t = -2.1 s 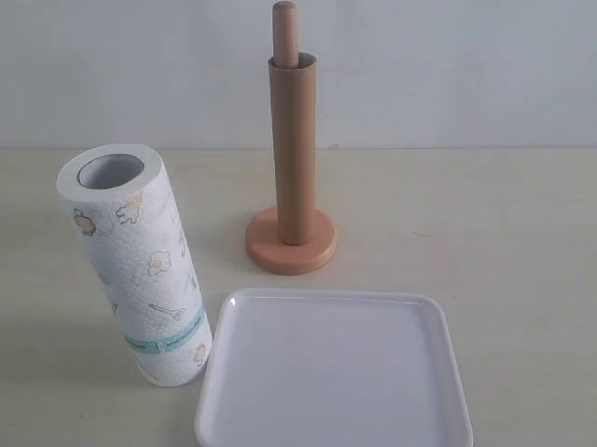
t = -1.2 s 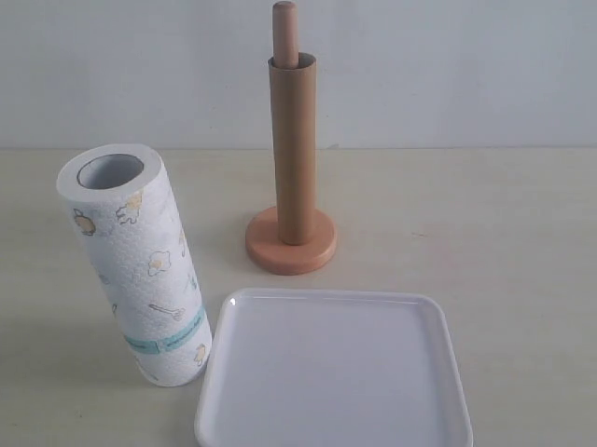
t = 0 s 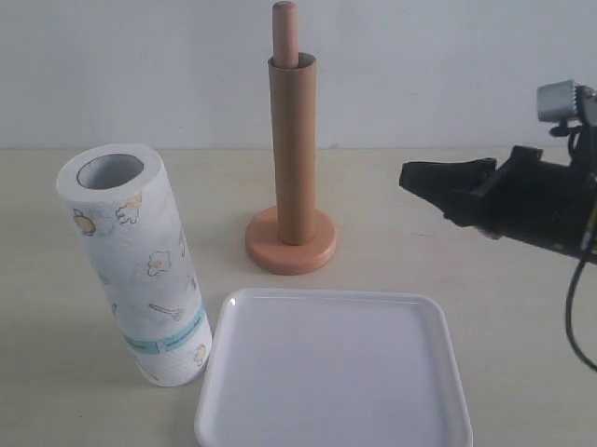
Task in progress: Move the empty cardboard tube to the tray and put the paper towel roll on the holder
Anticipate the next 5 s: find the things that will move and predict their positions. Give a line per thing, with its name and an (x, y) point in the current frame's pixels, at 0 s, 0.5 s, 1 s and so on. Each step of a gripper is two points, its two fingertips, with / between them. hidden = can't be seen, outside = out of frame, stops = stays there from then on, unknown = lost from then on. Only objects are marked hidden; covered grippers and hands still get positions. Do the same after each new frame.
brown cardboard tube: (295, 149) (295, 149) (295, 149) (295, 147) (293, 112) (288, 30) hidden (551, 56) (495, 149) (415, 266) (347, 343)
robot's right gripper: (402, 174)/(403, 173) (303, 154)/(317, 150) (266, 149)/(334, 134) (263, 161)/(327, 149) (273, 157)/(309, 150) outside outside outside (461, 189)/(501, 144) (377, 333)/(395, 279) (332, 373)/(342, 317)

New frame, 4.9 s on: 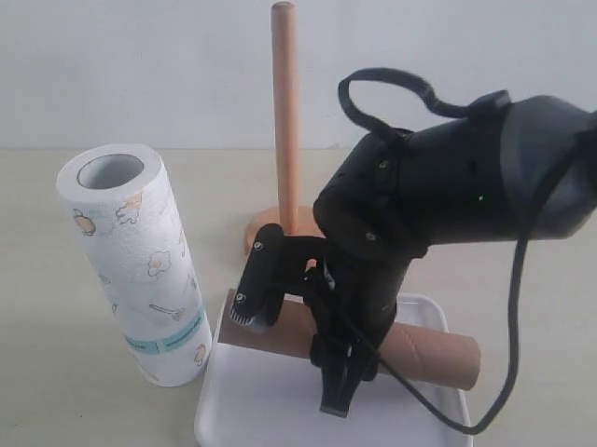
brown cardboard tube: (349, 341) (340, 354) (339, 354) (342, 357) (338, 359) (329, 371) (325, 368) (325, 355) stops
robot's right gripper: (342, 370)/(352, 314) (332, 382)/(340, 326) (330, 383)/(338, 327) (333, 385)/(340, 329) (329, 390)/(337, 332) (328, 399)/(336, 327) (336, 400)/(343, 328) (338, 307)/(346, 268) outside outside outside

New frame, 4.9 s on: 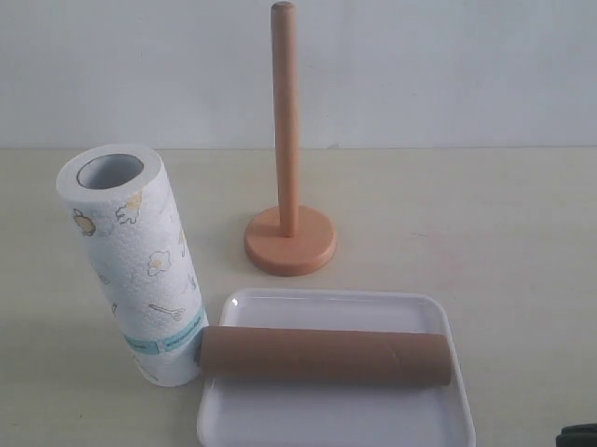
robot's left gripper: outside outside outside outside outside outside outside outside outside outside (30, 231)/(33, 231)
robot's right gripper: outside (569, 421)/(569, 421) outside outside outside stops

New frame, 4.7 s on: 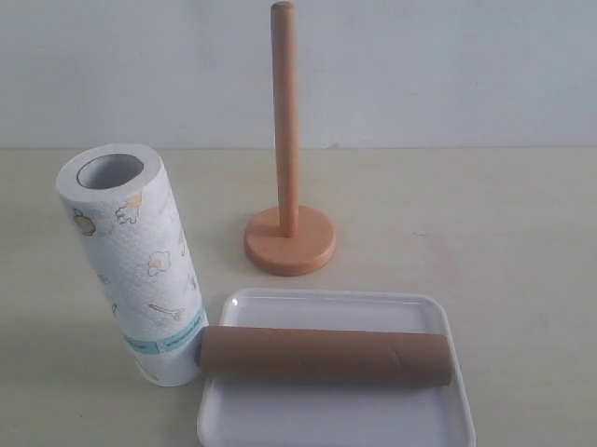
brown cardboard tube: (325, 356) (326, 355) (328, 355) (330, 355) (331, 355) (332, 356) (334, 356) (331, 381) (325, 420) stops
white printed paper towel roll: (141, 263) (141, 264) (141, 265) (142, 266) (145, 263) (148, 261) (146, 251) (123, 183) (129, 61) (188, 2) (225, 2)
robot's left gripper: outside (45, 251)/(50, 251) (47, 247)/(119, 270) (76, 249)/(143, 292) (95, 231)/(161, 274) (131, 230)/(191, 272) (153, 233)/(200, 265) (132, 171)/(184, 198) outside outside outside

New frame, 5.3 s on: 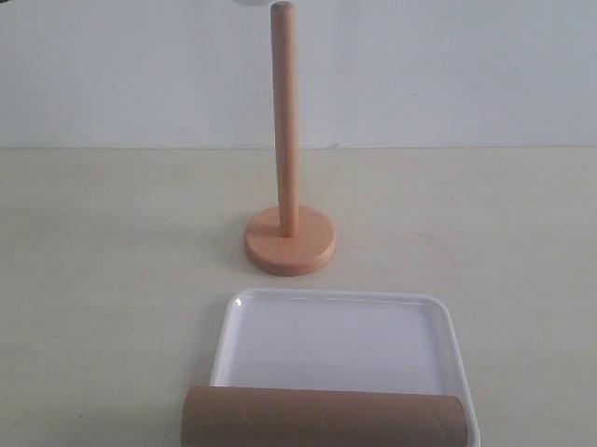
white printed paper towel roll: (252, 2) (263, 7) (272, 17) (267, 36) (266, 60) (272, 105) (279, 144) stops
robot's left gripper: outside outside outside outside (258, 0)/(304, 22) (276, 94)/(313, 114) (280, 122)/(317, 144) (280, 118)/(324, 141) (274, 77)/(321, 107) (227, 16)/(278, 44) outside

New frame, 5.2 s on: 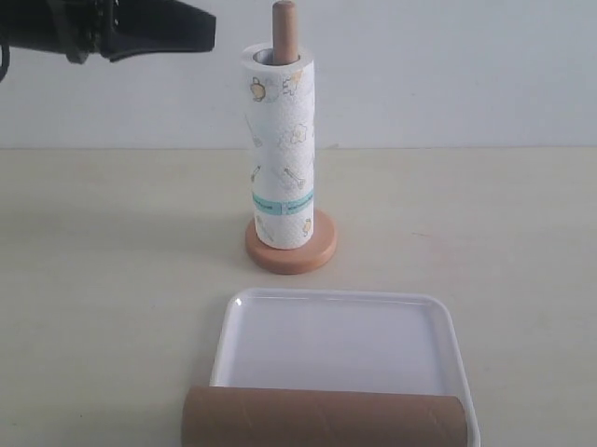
robot's left gripper: (219, 35)/(219, 34) (201, 153)/(201, 151) (200, 174)/(201, 173) (192, 158)/(192, 158) (100, 162)/(102, 165) outside outside outside outside outside outside

